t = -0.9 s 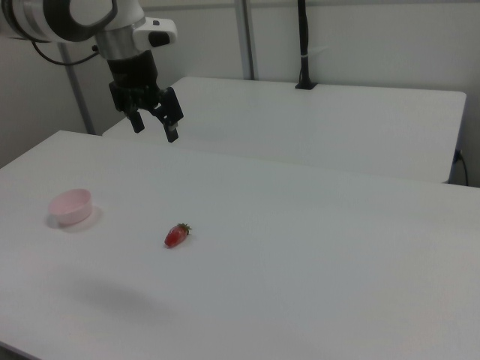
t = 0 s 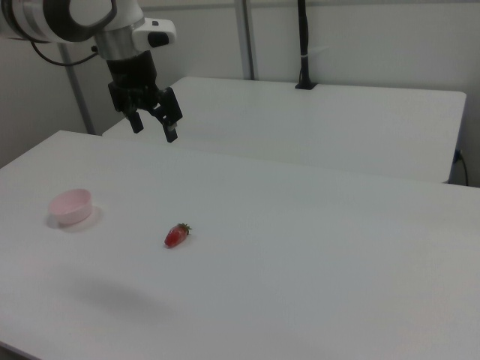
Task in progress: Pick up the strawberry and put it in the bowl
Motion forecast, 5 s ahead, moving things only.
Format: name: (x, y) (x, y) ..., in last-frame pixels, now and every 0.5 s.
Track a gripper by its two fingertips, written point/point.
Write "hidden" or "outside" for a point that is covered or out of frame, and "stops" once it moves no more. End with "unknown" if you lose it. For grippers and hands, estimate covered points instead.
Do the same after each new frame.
red strawberry: (177, 236) (177, 236) (177, 236) (177, 236) (176, 236) (173, 231) (157, 222) (125, 210) (92, 198) (70, 193) (71, 201)
black robot gripper: (138, 131)/(173, 140) (137, 136)/(176, 142) (143, 162)/(179, 169) (149, 192)/(182, 202) (156, 222)/(184, 235) (163, 226)/(181, 237) (153, 219)/(165, 227) (122, 207)/(133, 215) (90, 195)/(100, 202) (68, 179)/(79, 188) (64, 155)/(79, 167)

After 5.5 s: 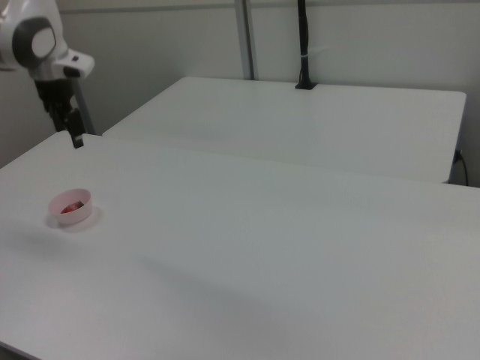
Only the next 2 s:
black robot gripper: (61, 130)/(79, 147) (105, 124)/(130, 139) (134, 121)/(163, 134) (143, 122)/(174, 135) (149, 123)/(181, 135)

